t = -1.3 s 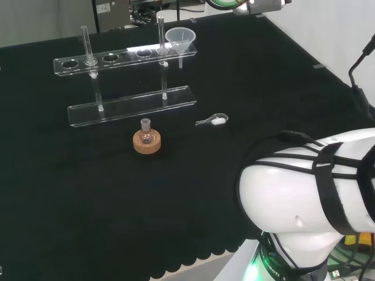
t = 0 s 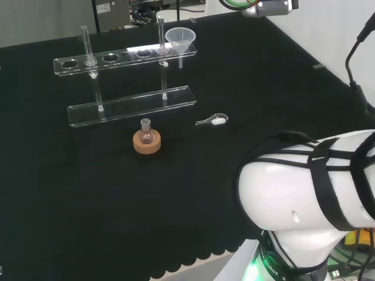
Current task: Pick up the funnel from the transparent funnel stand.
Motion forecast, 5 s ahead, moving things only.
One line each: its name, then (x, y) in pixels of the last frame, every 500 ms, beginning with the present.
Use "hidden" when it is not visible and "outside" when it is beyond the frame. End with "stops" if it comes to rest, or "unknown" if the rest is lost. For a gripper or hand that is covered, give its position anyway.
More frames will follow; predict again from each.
robot's hand: outside outside outside outside (194, 8) (184, 25) (177, 30) (178, 33) (179, 35) (179, 36) (180, 39)

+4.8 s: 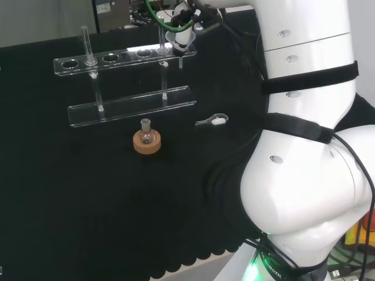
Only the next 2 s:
translucent plastic funnel: (180, 42) (180, 42) (181, 42) (181, 31) (181, 19)
robot's hand: (179, 38) (185, 40) (190, 43) (190, 31) (192, 19)

